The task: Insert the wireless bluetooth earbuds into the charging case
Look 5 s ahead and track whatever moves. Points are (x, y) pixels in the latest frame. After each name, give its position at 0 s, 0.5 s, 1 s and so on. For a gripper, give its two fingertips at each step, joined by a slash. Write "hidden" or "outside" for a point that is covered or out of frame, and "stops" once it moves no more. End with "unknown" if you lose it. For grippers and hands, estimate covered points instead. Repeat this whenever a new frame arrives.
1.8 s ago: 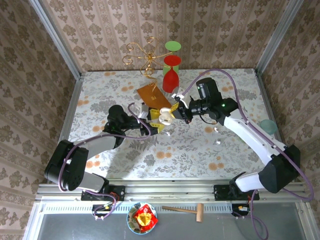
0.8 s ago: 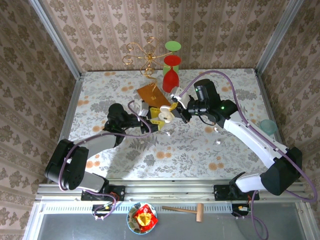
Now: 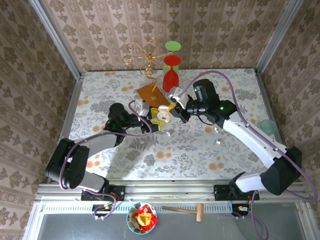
white oval charging case: (164, 113) (163, 113) (163, 112) (159, 109) (156, 109) (155, 109) stops
robot's left gripper: (164, 114)/(165, 122) (165, 116)/(165, 122) (164, 115)/(165, 120) (162, 113)/(162, 118) (157, 111)/(158, 116) (155, 110)/(157, 116) stops
robot's right gripper: (168, 109)/(168, 109) (168, 110)/(168, 109) (165, 116)/(170, 105) (180, 107)/(188, 98) (181, 112)/(190, 111) (165, 132)/(171, 132) (159, 137)/(166, 137) (163, 132)/(170, 132) (164, 126)/(171, 126) (167, 127)/(172, 127) (168, 128)/(170, 128)

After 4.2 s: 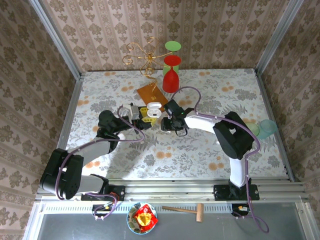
robot's right gripper: (164, 126)/(171, 126) (167, 128)/(171, 127) (172, 130)/(174, 129) (183, 136)/(186, 135) (186, 136)/(192, 134) (182, 135)/(187, 133) (184, 137)/(187, 135) (185, 138)/(188, 137) (187, 135)/(189, 135) (186, 130)/(188, 130) (182, 123)/(184, 124)

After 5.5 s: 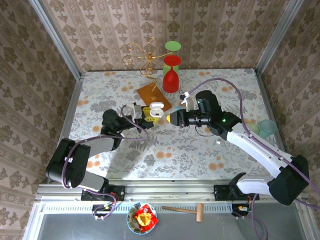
white oval charging case: (157, 109) (157, 111) (157, 112) (157, 112) (156, 111) (153, 109) (151, 107) (148, 106) stops
white earbud: (166, 118) (160, 115) (158, 115) (158, 115) (157, 115) (154, 113) (152, 111) (150, 109) stops
robot's left gripper: (157, 111)/(158, 117) (158, 113)/(159, 119) (158, 114)/(159, 120) (158, 114)/(159, 120) (158, 114)/(159, 120) (152, 109)/(154, 115) (147, 106)/(149, 112) stops
robot's right gripper: (168, 118)/(169, 117) (162, 115)/(164, 115) (161, 114)/(162, 113) (161, 113)/(163, 113) (159, 114)/(164, 111) (167, 115)/(175, 112) (157, 130)/(164, 129) (143, 138)/(149, 139) (139, 142)/(144, 144) (139, 141)/(143, 142) (138, 139)/(140, 140)

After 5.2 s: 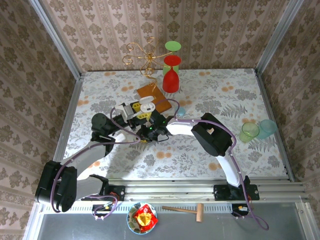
white oval charging case: (147, 104) (147, 104) (152, 107) (155, 109) (157, 110) (159, 110) (159, 110) (159, 110) (159, 111) (160, 112) hidden
white earbud: (149, 107) (149, 107) (153, 111) (156, 112) (159, 113) (161, 113) hidden hidden hidden hidden hidden
robot's left gripper: (147, 105)/(150, 111) (147, 105)/(150, 111) (151, 107)/(154, 114) (155, 110)/(157, 116) (155, 109)/(158, 115) (159, 111)/(161, 117) stops
robot's right gripper: (138, 139)/(140, 140) (147, 137)/(149, 137) (172, 137)/(174, 137) (183, 131)/(186, 131) (180, 118)/(182, 118) (164, 111)/(167, 111) (158, 112)/(161, 112) (157, 112)/(159, 112) (158, 113)/(161, 112) (158, 114)/(160, 113) (155, 114)/(162, 113)

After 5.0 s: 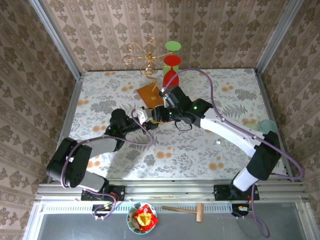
white oval charging case: hidden (161, 113) (161, 112) (161, 110) (159, 107) (170, 106) (188, 105) (193, 104) (197, 104) stops
robot's left gripper: (160, 113)/(162, 119) (160, 113)/(162, 119) (161, 112)/(163, 118) (161, 108)/(163, 114) (161, 105)/(163, 111) (157, 101)/(165, 118) (144, 108)/(156, 122) (119, 114)/(136, 118) (102, 127)/(120, 123) (105, 141)/(121, 133) (110, 142)/(121, 132)
robot's right gripper: (155, 114)/(162, 113) (170, 104)/(179, 103) (164, 103)/(172, 102) (166, 109)/(175, 112) (160, 105)/(161, 108) (170, 105)/(171, 107) (191, 106)/(193, 108) (192, 102)/(196, 104) (198, 99)/(210, 106) (182, 111)/(196, 113) (180, 113)/(193, 114)

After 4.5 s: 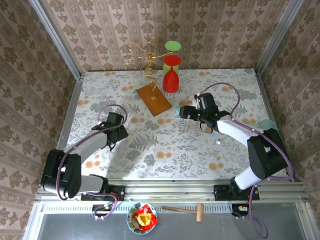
white rectangular charging case: (119, 138) (124, 140) (129, 141) (134, 143) (134, 143) (134, 143) (135, 141) (144, 131) (146, 128) (148, 126) (163, 114)
robot's left gripper: (105, 141)/(121, 133) (110, 142)/(121, 132) (121, 139)/(128, 133) (123, 141)/(136, 131) (127, 143)/(138, 135) (128, 144)/(136, 137) (130, 142)/(135, 138) (139, 128)/(143, 123) (142, 124)/(146, 119) (139, 127)/(147, 115) (129, 104)/(143, 102)
robot's right gripper: (183, 111)/(196, 113) (180, 113)/(193, 114) (180, 114)/(193, 115) (180, 115)/(194, 116) (180, 116)/(193, 117) (180, 118)/(194, 119) (179, 117)/(192, 117) (156, 128)/(167, 124) (146, 128)/(152, 126) (147, 127)/(149, 126) (165, 117)/(166, 116)

